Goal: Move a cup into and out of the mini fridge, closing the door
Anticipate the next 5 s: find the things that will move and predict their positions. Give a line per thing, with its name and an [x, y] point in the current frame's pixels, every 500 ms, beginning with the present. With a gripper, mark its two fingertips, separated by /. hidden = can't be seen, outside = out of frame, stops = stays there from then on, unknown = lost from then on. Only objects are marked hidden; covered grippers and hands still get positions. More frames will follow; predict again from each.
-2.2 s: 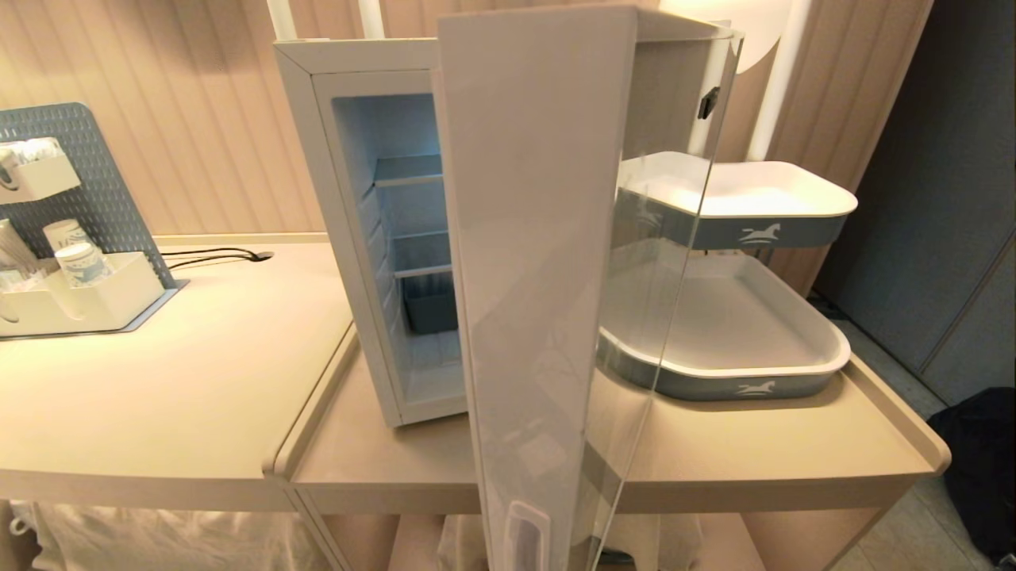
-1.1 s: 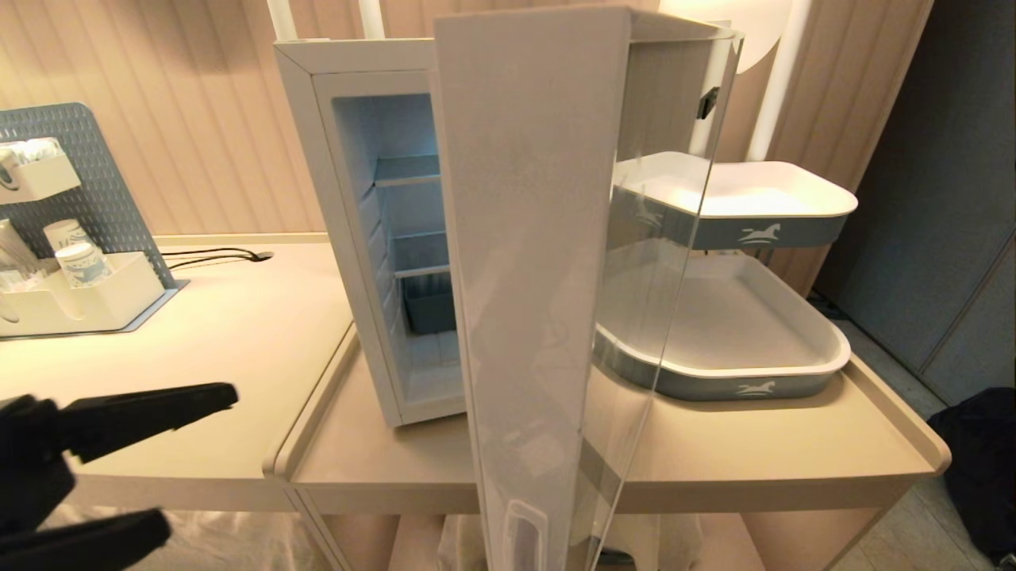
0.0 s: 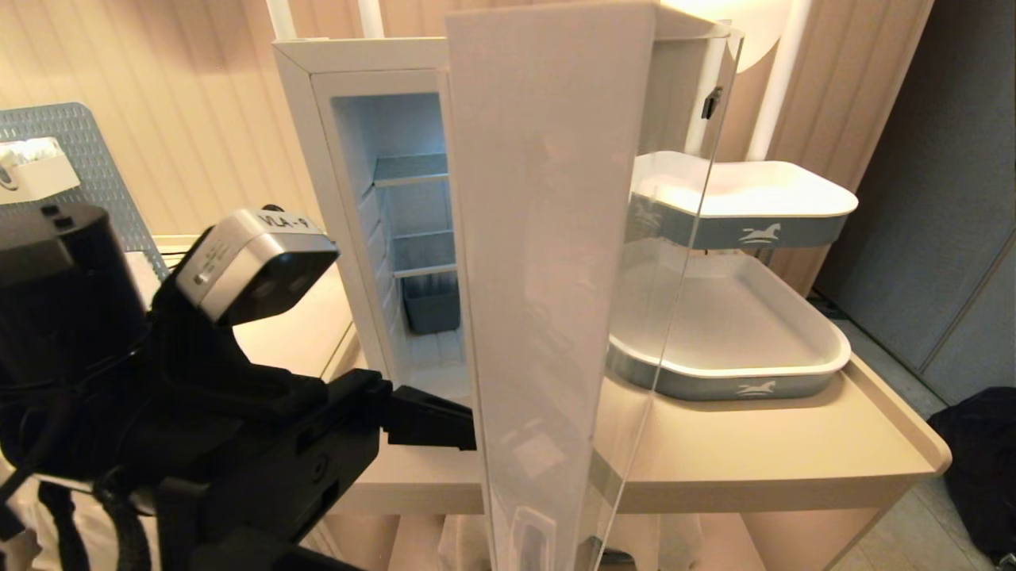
white mini fridge door with glass panel: [602, 298] [752, 313] [809, 317] [814, 317] [814, 317] [812, 317] [809, 317] [801, 315] [779, 307] [762, 296] [759, 270]
small white yogurt cup: hidden [540, 308] [540, 308] [540, 308] [540, 308] [540, 308] [540, 308] [539, 305] [539, 299] [543, 290] [565, 270]
robot's left gripper: [517, 428]/outside [604, 519]/outside [582, 494]/outside [468, 372]/[503, 464] [152, 317]/[240, 310] outside outside outside outside stops

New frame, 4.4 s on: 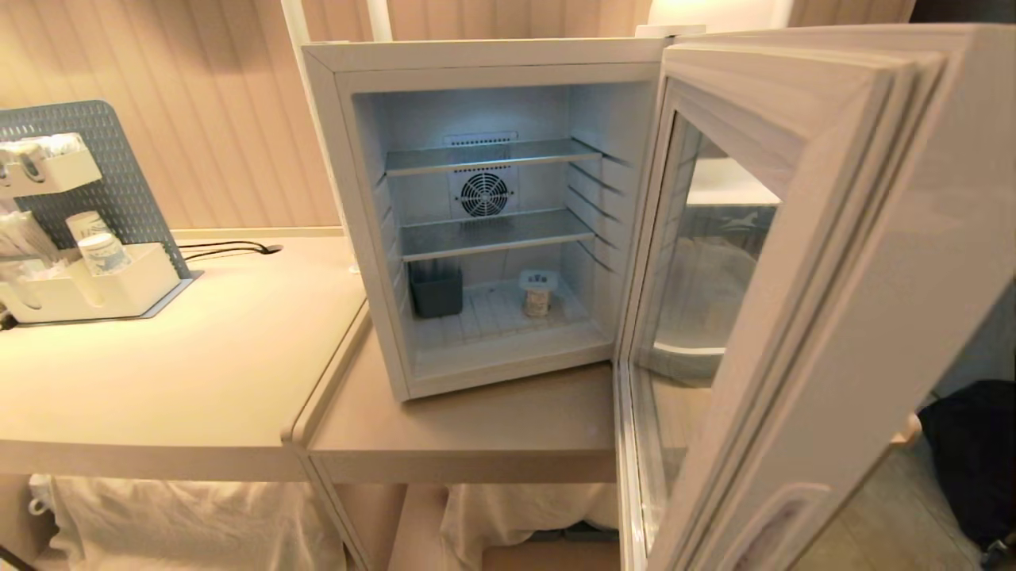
white mini fridge door with glass panel: [762, 301] [760, 275] [758, 249] [816, 243] [884, 243] [931, 243] [964, 249] [998, 255] [1007, 289] [1009, 299] [1010, 301]
small white yogurt cup: [538, 293] [561, 274] [583, 255] [622, 249] [667, 247] [714, 248] [749, 255] [783, 261] [822, 285] [832, 293] [833, 295]

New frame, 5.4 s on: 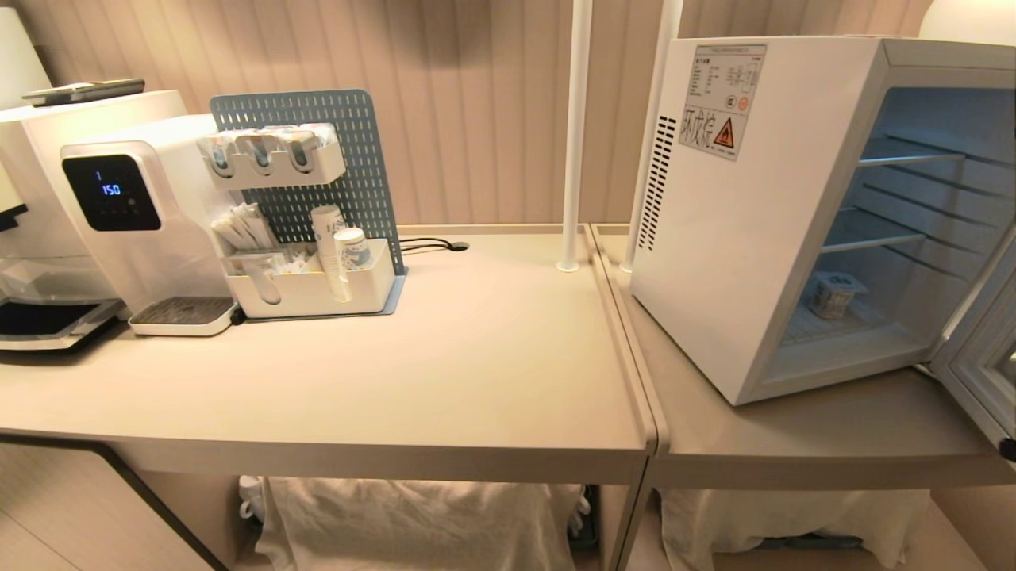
small white yogurt cup: [833, 295] [833, 295] [833, 295] [833, 295] [833, 295] [833, 295] [830, 293] [839, 295] [881, 304] [938, 313] hidden
robot's right gripper: [1005, 462]/[1008, 462] [864, 387]/[866, 387] [836, 286]/[867, 292] [806, 305]/[864, 314] [806, 314]/[873, 325] [797, 310]/[864, 322] [789, 308]/[847, 317] [809, 313]/[837, 318] [844, 331]/[876, 337] [886, 344]/[920, 350] [961, 309]/[998, 311]

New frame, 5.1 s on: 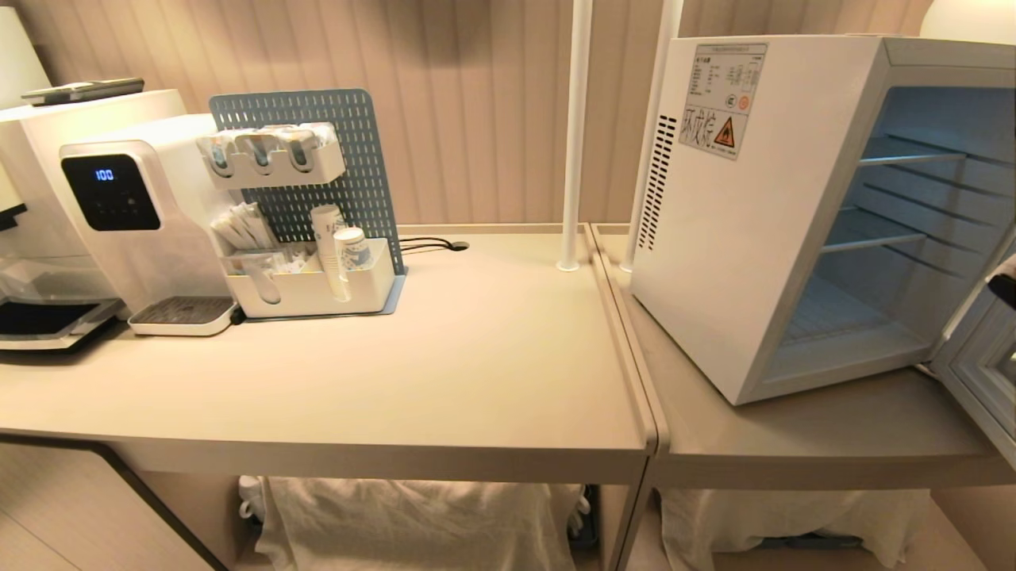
white mini fridge door with glass panel: [1010, 301] [1010, 301] [1010, 301] [1007, 301] [1010, 316] [1013, 338] hidden hidden hidden hidden hidden
small white yogurt cup: hidden hidden hidden hidden hidden hidden hidden hidden hidden [983, 324] [824, 367]
robot's right gripper: [979, 297]/[1014, 298] outside outside outside outside outside outside outside outside [1009, 365]/outside [778, 406]/[791, 394]

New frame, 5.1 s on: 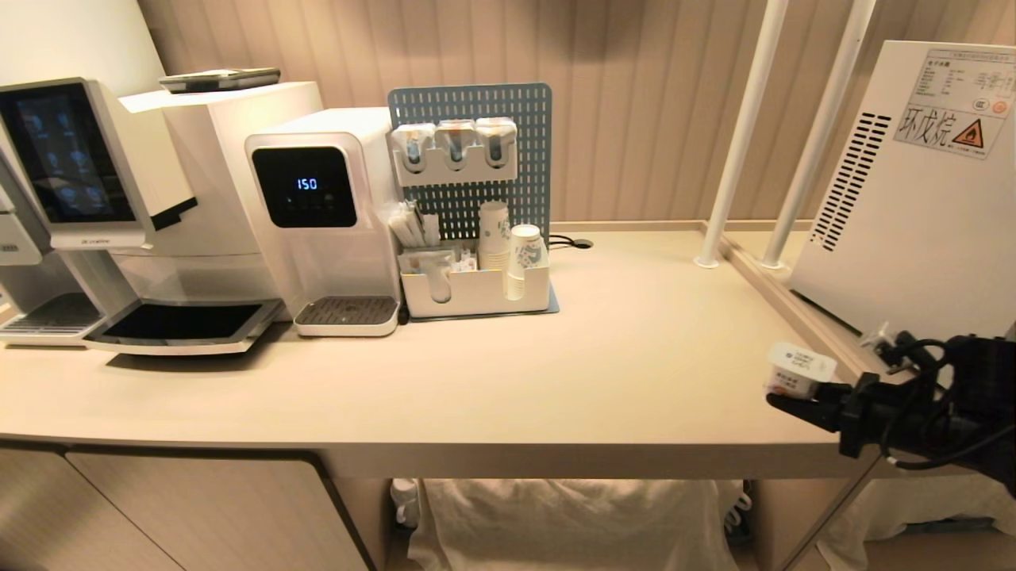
small white yogurt cup: [797, 374] [709, 366] [694, 344] [697, 343] [697, 343] [697, 343] [697, 343] [697, 343] [697, 343] [688, 339] [663, 327]
robot's right gripper: [764, 409]/[776, 396] [693, 401]/[708, 387] [684, 381]/[698, 370] [683, 389]/[707, 371] [728, 394]/[761, 369] [911, 349]/[913, 348] outside outside outside outside outside

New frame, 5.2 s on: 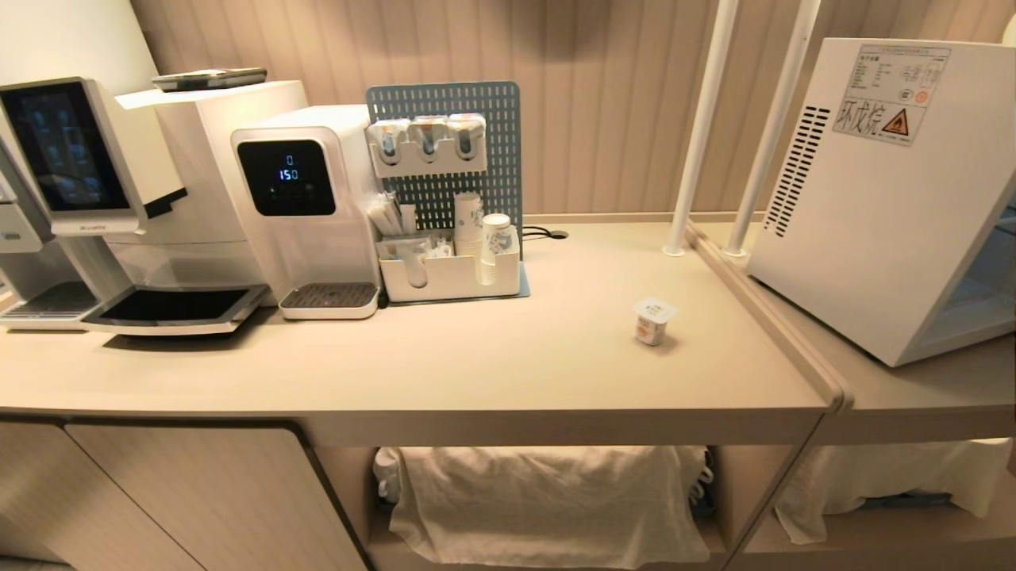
white mini fridge door with glass panel: hidden [1010, 324] [1005, 302] [990, 287] [963, 278] [918, 276] [867, 276] [822, 274] [810, 273] stops
small white yogurt cup: [652, 322] [596, 323] [537, 326] [479, 327] [421, 329] [365, 332] [311, 334] [275, 335] [268, 333] stops
robot's right gripper: outside outside outside outside outside outside outside outside outside outside [845, 370]/[844, 369]

